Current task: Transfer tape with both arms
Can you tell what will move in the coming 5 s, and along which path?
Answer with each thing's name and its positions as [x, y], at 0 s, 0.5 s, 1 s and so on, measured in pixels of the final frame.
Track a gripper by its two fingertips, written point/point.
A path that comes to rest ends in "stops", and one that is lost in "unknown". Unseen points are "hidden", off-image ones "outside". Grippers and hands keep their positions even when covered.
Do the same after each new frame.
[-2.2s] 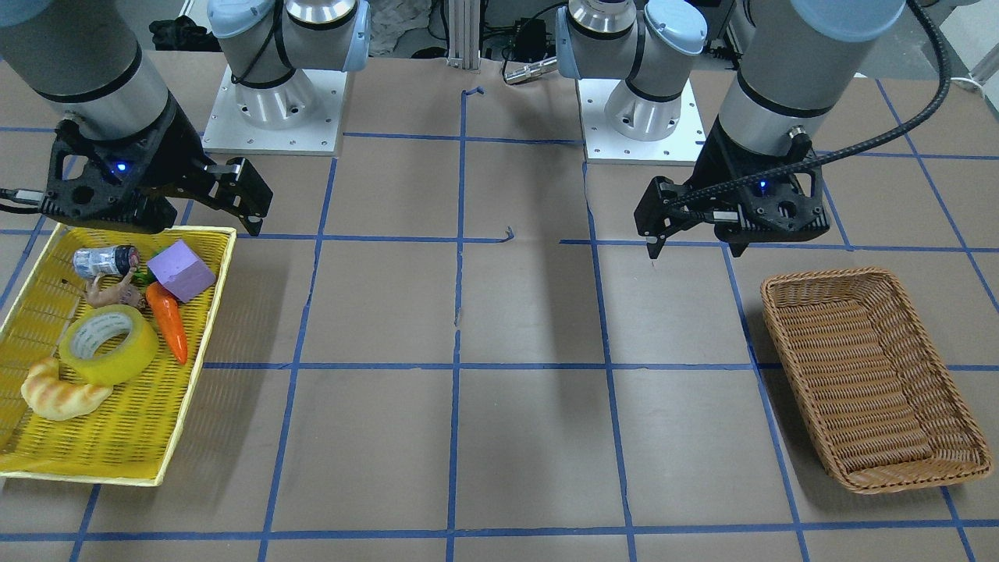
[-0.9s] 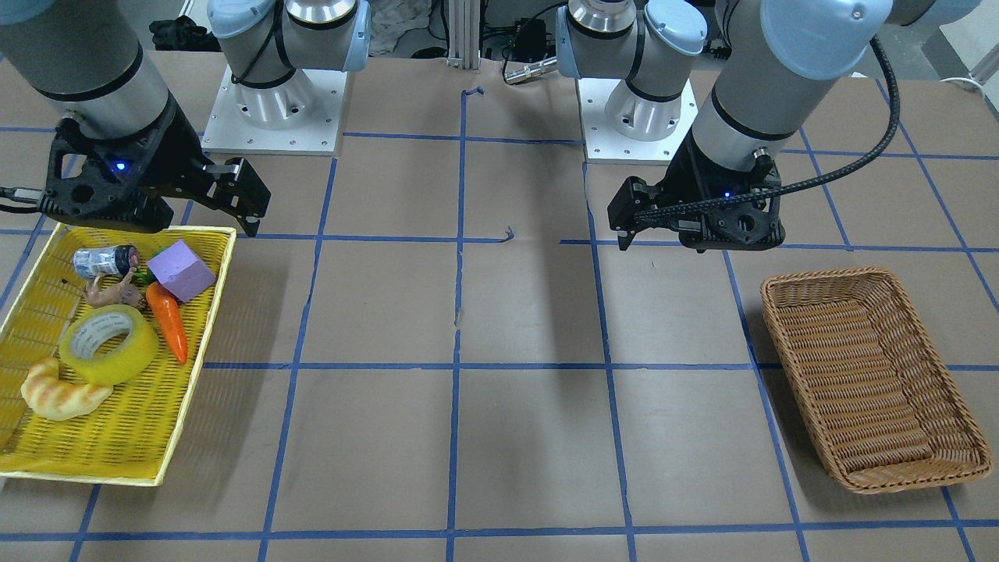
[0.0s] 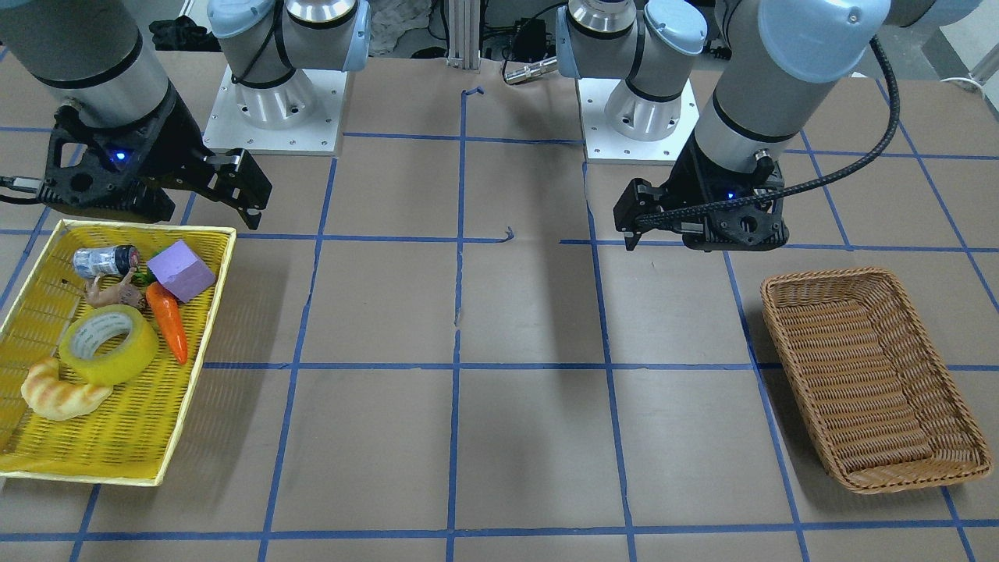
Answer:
yellow tape roll: [108, 343] [108, 343] [108, 343] [108, 343] [108, 343] [108, 343] [103, 337] [98, 330] [186, 327] [369, 328] [442, 320]
robot's right gripper: [255, 224]/[176, 216] [255, 222]/[176, 214] [195, 246]/[117, 231] [113, 323]/[55, 296] [143, 360]/[97, 328] [150, 374]/[109, 343] [135, 363]/[123, 354] [110, 355]/[99, 347] [217, 357]/[206, 348] [407, 347]/[397, 337] [498, 329]/[489, 319]

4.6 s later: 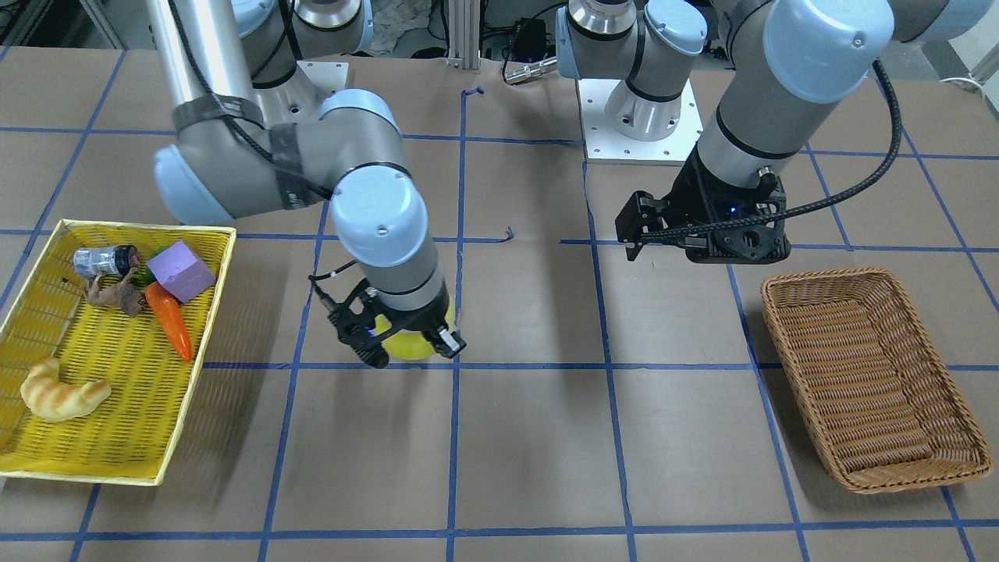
yellow tape roll: [412, 328] [451, 318] [491, 308] [503, 304] [503, 304] [502, 304] [500, 303] [499, 302] [552, 305] [661, 313] [777, 316]
robot's left gripper: [702, 256]/[633, 256] [702, 257]/[633, 257] [702, 259]/[632, 258] [695, 259]/[626, 259] [615, 262]/[554, 256] [554, 275]/[500, 269] [549, 293]/[498, 287] [544, 309]/[505, 305] [558, 316]/[545, 315] [683, 327]/[669, 326] [839, 320]/[825, 318]
robot's right gripper: [437, 344]/[428, 334] [509, 325]/[501, 316] [536, 322]/[516, 300] [453, 344]/[412, 303] [291, 344]/[238, 308] [223, 321]/[166, 287] [249, 299]/[184, 281] [254, 277]/[183, 272] [263, 250]/[192, 249] [247, 240]/[172, 237] [245, 235]/[169, 231]

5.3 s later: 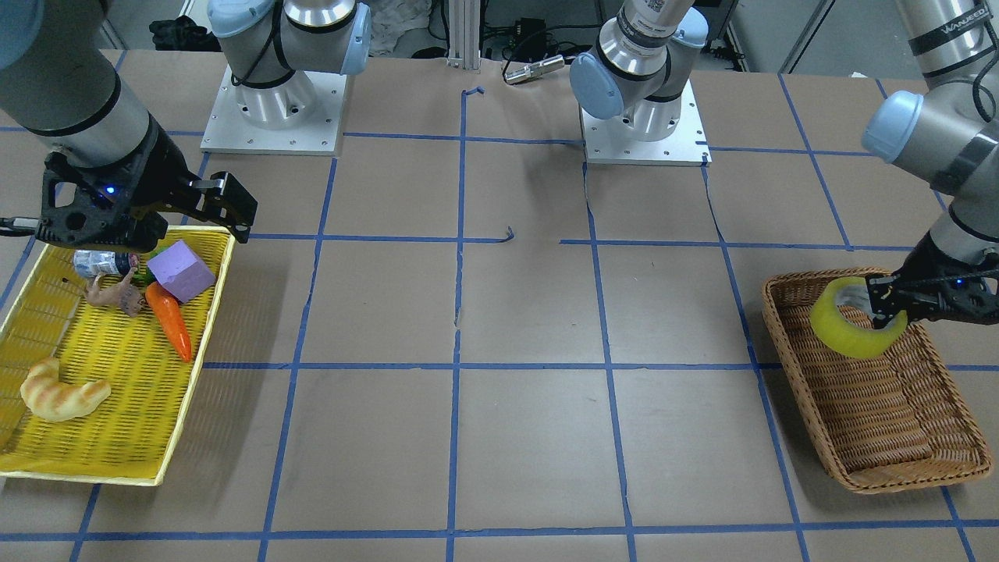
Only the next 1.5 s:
yellow tape roll: [857, 317] [871, 342] [875, 363] [879, 381]
robot's left gripper: [892, 330]/[877, 328] [921, 360]/[895, 357] [921, 355]/[852, 350] [818, 307]/[749, 307]

